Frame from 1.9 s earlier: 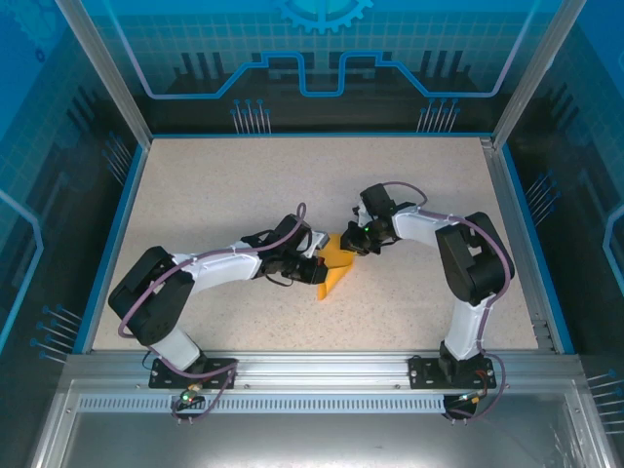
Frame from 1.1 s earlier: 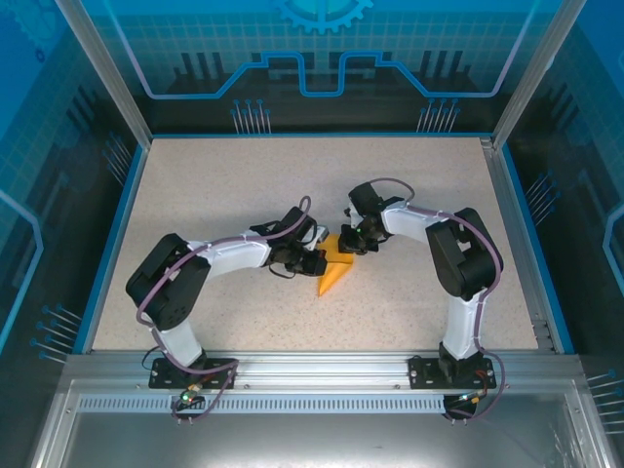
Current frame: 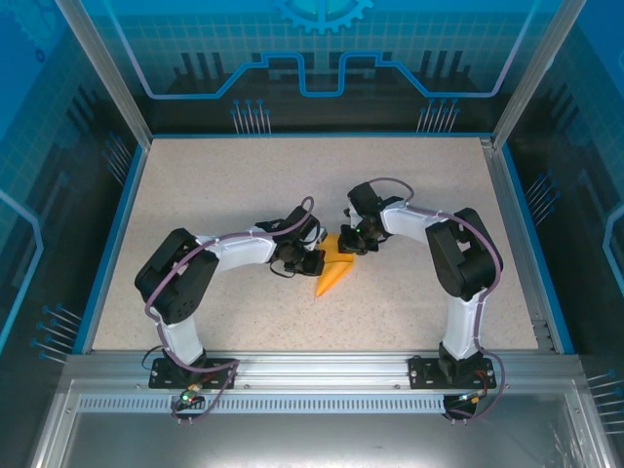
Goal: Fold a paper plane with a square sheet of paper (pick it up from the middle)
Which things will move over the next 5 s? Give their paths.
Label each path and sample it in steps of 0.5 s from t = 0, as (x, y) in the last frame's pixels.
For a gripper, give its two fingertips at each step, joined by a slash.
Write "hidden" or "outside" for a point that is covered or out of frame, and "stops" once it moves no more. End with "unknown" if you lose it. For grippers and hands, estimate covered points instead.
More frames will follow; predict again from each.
robot's right gripper: (342, 252)/(346, 253) (342, 252)/(346, 253) (342, 252)/(346, 253) (342, 252)/(346, 253) (341, 252)/(346, 253) (351, 246)/(354, 247) (332, 284)/(332, 284) (321, 289)/(321, 289) stops

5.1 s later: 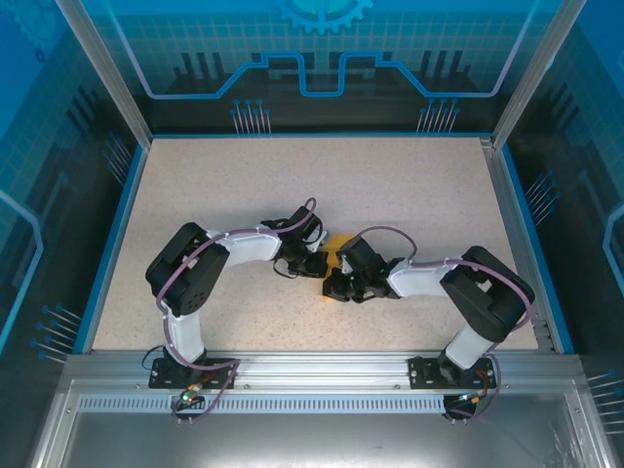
robot's right gripper: (323, 293)/(323, 293) (324, 297)/(324, 297) (326, 290)/(326, 290) (333, 282)/(333, 282) (336, 282)/(336, 282) (341, 271)/(341, 271) (344, 273)/(344, 273) (349, 261)/(349, 262) (349, 267)/(349, 267) (353, 261)/(353, 261) (354, 263)/(355, 263)

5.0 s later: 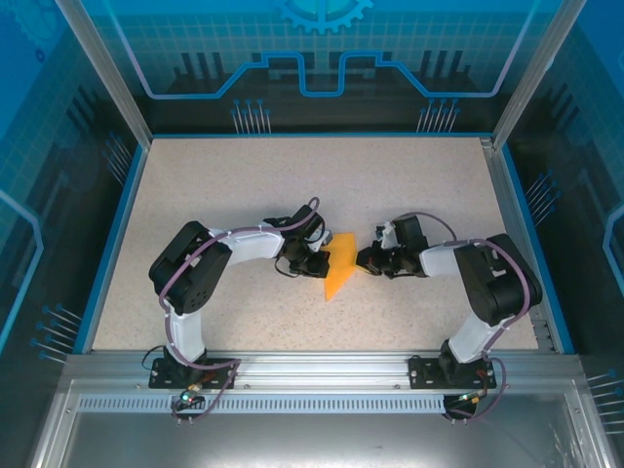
robot's left gripper: (324, 276)/(324, 276) (324, 276)/(324, 276) (318, 272)/(325, 273) (338, 266)/(340, 266) (338, 290)/(339, 290) (335, 293)/(336, 292) (334, 293)/(336, 293) (338, 287)/(341, 286) (332, 297)/(334, 297) (331, 298)/(332, 298) (326, 299)/(327, 299)
robot's right gripper: (354, 263)/(355, 263) (348, 264)/(348, 264) (348, 269)/(348, 269) (348, 269)/(349, 269) (348, 269)/(349, 269) (344, 263)/(345, 263) (335, 273)/(335, 273) stops

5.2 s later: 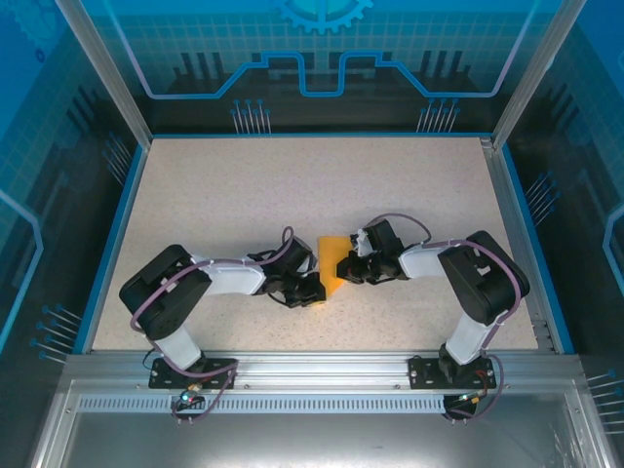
robot's left gripper: (323, 302)/(324, 301) (313, 307)/(315, 306) (330, 285)/(332, 285) (327, 294)/(327, 293) (327, 293)/(327, 293) (326, 293)/(326, 293) (326, 293)/(326, 293) (321, 294)/(322, 294) (318, 294)/(319, 294) (331, 280)/(333, 279) (330, 292)/(332, 291)
robot's right gripper: (336, 275)/(337, 275) (337, 275)/(338, 275) (337, 275)/(338, 275) (338, 271)/(339, 272) (334, 280)/(334, 280) (340, 276)/(340, 276) (357, 261)/(358, 261) (338, 271)/(339, 271) stops

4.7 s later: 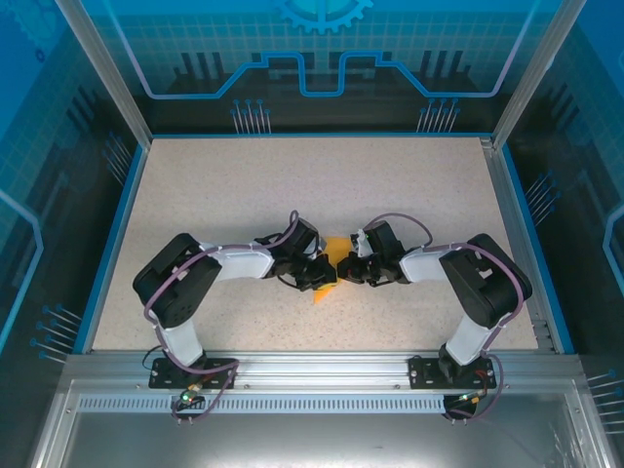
robot's left gripper: (334, 284)/(336, 284) (327, 295)/(328, 294) (310, 307)/(312, 306) (320, 280)/(322, 280) (318, 278)/(319, 278) (315, 277)/(317, 276) (315, 276)/(317, 276) (315, 276)/(317, 276) (314, 276)/(317, 275) (310, 265)/(316, 264) (307, 268)/(318, 267)
robot's right gripper: (336, 274)/(337, 274) (337, 274)/(337, 274) (337, 274)/(337, 274) (340, 273)/(341, 274) (351, 257)/(358, 260) (348, 266)/(355, 270) (345, 266)/(351, 270) (341, 261)/(347, 265) (336, 254)/(341, 257) (339, 256)/(339, 256) (337, 259)/(340, 261)

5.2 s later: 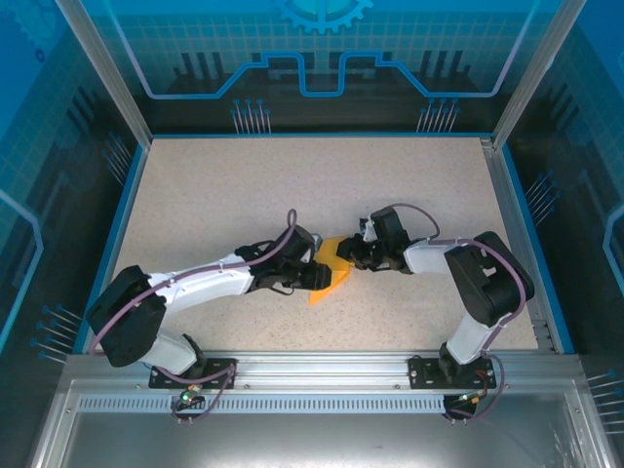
robot's left gripper: (315, 278)/(327, 280) (320, 287)/(336, 292) (315, 287)/(330, 293) (315, 288)/(325, 292) (317, 289)/(322, 291) stops
robot's right gripper: (336, 254)/(341, 257) (334, 253)/(338, 256) (333, 253)/(338, 256) (334, 253)/(338, 256) (333, 253)/(338, 256) (347, 240)/(356, 244) (350, 256)/(359, 259) (335, 267)/(337, 268) (328, 266)/(331, 267) stops

